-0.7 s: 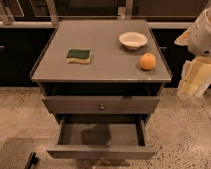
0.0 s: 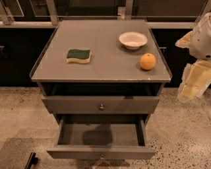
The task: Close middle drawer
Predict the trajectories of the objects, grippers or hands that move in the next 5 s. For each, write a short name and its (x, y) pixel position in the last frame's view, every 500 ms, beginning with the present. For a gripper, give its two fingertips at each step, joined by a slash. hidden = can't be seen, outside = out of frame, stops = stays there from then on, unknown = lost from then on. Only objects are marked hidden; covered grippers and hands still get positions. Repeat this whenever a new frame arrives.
gray drawer with metal knob: (101, 137) (101, 137) (101, 137) (101, 137) (101, 137) (101, 137) (101, 137) (101, 137) (101, 136) (102, 133) (102, 130)
robot gripper: (176, 45)/(184, 99) (169, 74)/(172, 124) (162, 103)/(159, 150) (156, 125)/(149, 163) (149, 134)/(144, 153) (147, 145)/(143, 159) (144, 157)/(142, 165) (140, 163)/(139, 167) (131, 159)/(132, 162) (126, 152)/(127, 155) (127, 148)/(128, 150)

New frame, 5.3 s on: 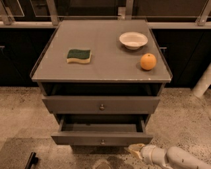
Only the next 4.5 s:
gray drawer with metal knob: (102, 130) (102, 128) (103, 126) (103, 123) (103, 121) stops
robot gripper: (128, 147)/(128, 150) (131, 141)/(130, 144) (131, 135)/(130, 137) (132, 133)/(130, 135) (132, 128)/(130, 130) (132, 126)/(129, 128) (138, 135)/(136, 136) (143, 144)/(141, 146) (145, 147)/(143, 150) (145, 148)/(143, 150)

